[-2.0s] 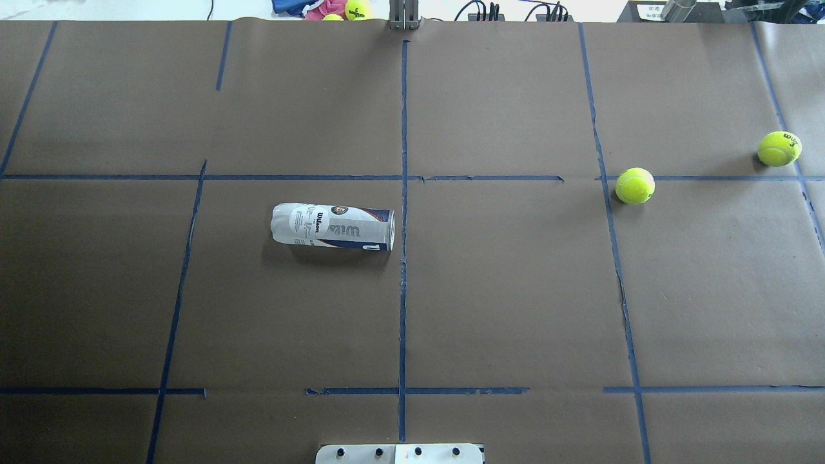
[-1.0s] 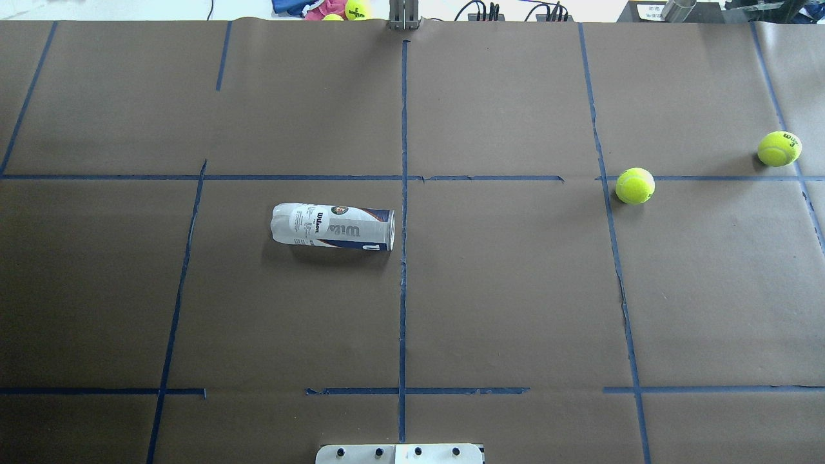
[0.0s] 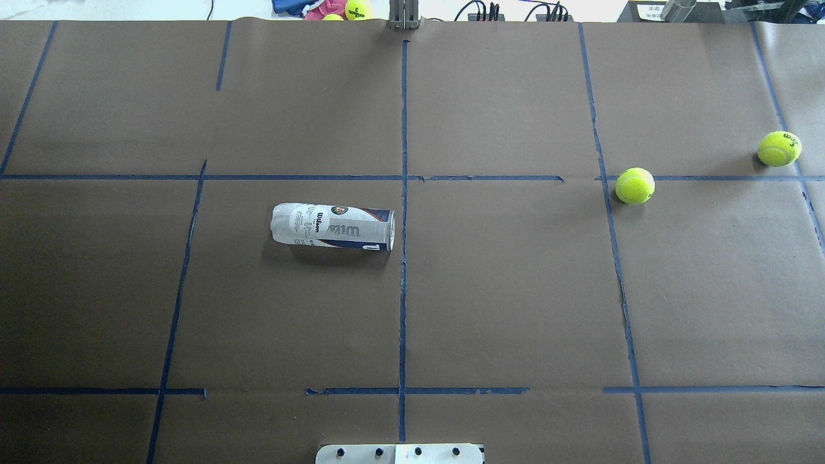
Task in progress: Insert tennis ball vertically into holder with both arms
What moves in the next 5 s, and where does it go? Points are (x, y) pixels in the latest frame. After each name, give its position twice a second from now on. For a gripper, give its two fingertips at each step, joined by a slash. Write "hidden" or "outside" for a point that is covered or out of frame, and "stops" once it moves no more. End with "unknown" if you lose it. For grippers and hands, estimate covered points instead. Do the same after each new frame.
robot's left gripper: outside outside outside outside/(22, 158) (158, 144)/(191, 171) (286, 159)/(308, 202) (344, 157)/(355, 205) (368, 182)/(371, 231) (376, 203)/(374, 251) stops

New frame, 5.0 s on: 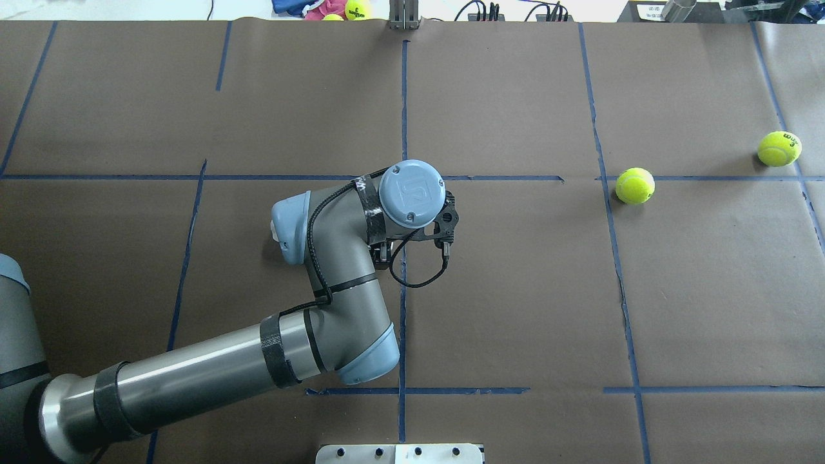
tennis ball can: (333, 227) (333, 227) hidden hidden (391, 217) (425, 182) (425, 165) (415, 177) (401, 184) stops
robot's left gripper: (375, 208)/(373, 253) (374, 207)/(372, 252) (373, 208)/(370, 245) (386, 202)/(385, 235) (412, 183)/(422, 218) (436, 136)/(463, 168) (421, 129)/(451, 157) (407, 143)/(436, 169) (393, 151)/(423, 178) stops
robot's right gripper: outside outside outside outside outside outside (792, 169)/outside (730, 146)/(776, 142) (670, 166)/(716, 161) (638, 180)/(682, 173) (618, 191)/(660, 183)

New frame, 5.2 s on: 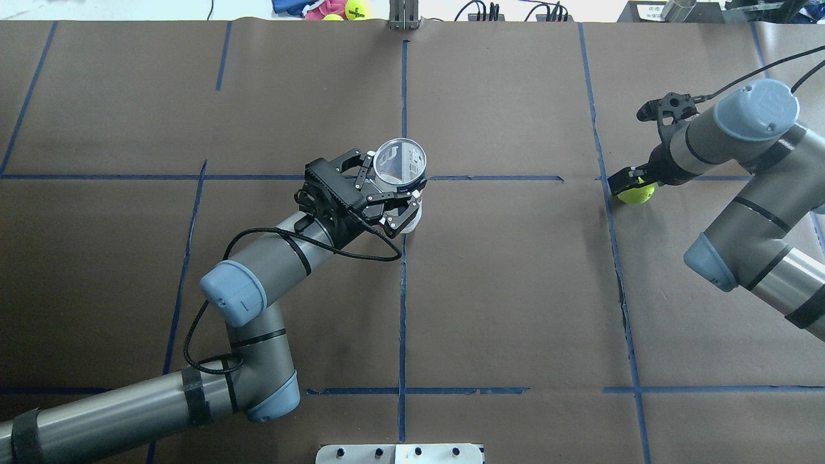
tennis ball can: (400, 186) (398, 187) (398, 192) (399, 196) stops
yellow tennis ball: (634, 186) (634, 186) (610, 166) (537, 149) (467, 147) (409, 148) (399, 154) (398, 159) hidden hidden hidden
robot's right gripper: (613, 190)/(655, 182) (610, 191)/(651, 182) (596, 174)/(627, 169) (508, 142)/(547, 146) (426, 147)/(468, 156) (385, 143)/(428, 154) (377, 146)/(419, 157) (376, 152)/(419, 162) (370, 148)/(429, 162) (450, 129)/(507, 139) (631, 108)/(685, 100)

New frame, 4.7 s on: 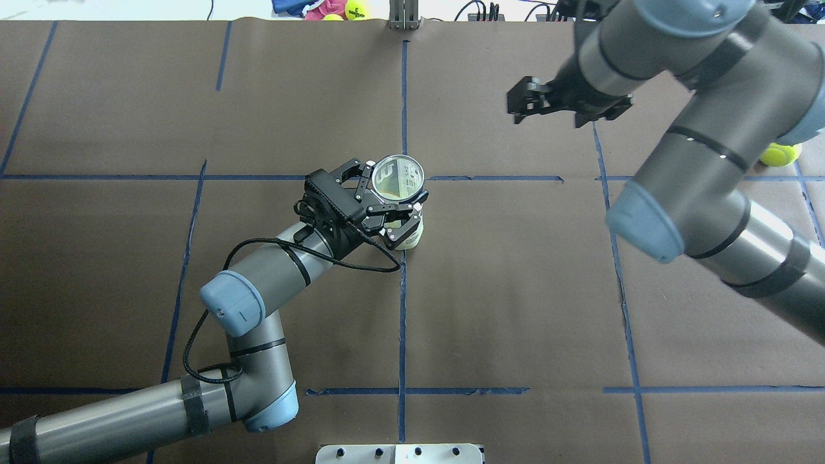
yellow tennis ball with logo: (779, 148) hidden (779, 148) (779, 148) (779, 148) (779, 148) (776, 142) (754, 136) (684, 129) (541, 143) (430, 152)
robot's right gripper: (518, 118)/(573, 122) (693, 107)/(745, 92) (765, 120)/(810, 103) (777, 146)/(821, 130) (766, 153)/(808, 137) (756, 161)/(797, 143) (758, 159)/(793, 143) (742, 139)/(771, 127) (678, 117)/(711, 116) (504, 138)/(543, 152) (392, 138)/(432, 161)

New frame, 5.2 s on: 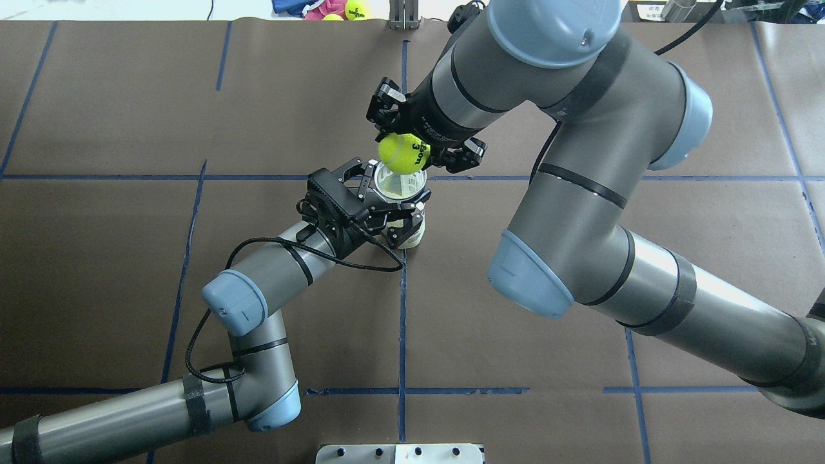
yellow tennis ball with logo: (405, 151) (400, 153) (401, 165) (400, 194) (400, 203) stops
robot's left gripper: (394, 161)/(427, 192) (394, 161)/(427, 192) (393, 162)/(426, 192) (393, 162)/(426, 192) (393, 159)/(428, 191) (391, 149)/(433, 186) (377, 134)/(421, 173) (342, 101)/(385, 134) (240, 87)/(287, 114) (148, 93)/(194, 118) (27, 110)/(77, 124)
robot's right gripper: (383, 138)/(421, 162) (379, 140)/(416, 164) (381, 142)/(421, 168) (379, 139)/(431, 173) (407, 133)/(459, 168) (467, 106)/(519, 142) (550, 98)/(602, 128) (632, 102)/(685, 122) (696, 108)/(751, 121) (751, 121)/(807, 130) (789, 138)/outside

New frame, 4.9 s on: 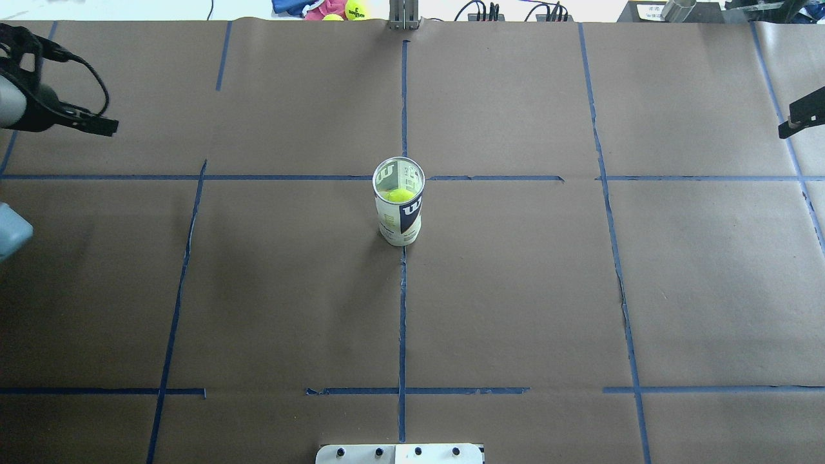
robot's left gripper: (64, 109)/(112, 126) outside outside outside outside outside outside outside stops
robot's right gripper: (781, 134)/outside (811, 142)/outside outside outside outside outside outside outside outside outside outside

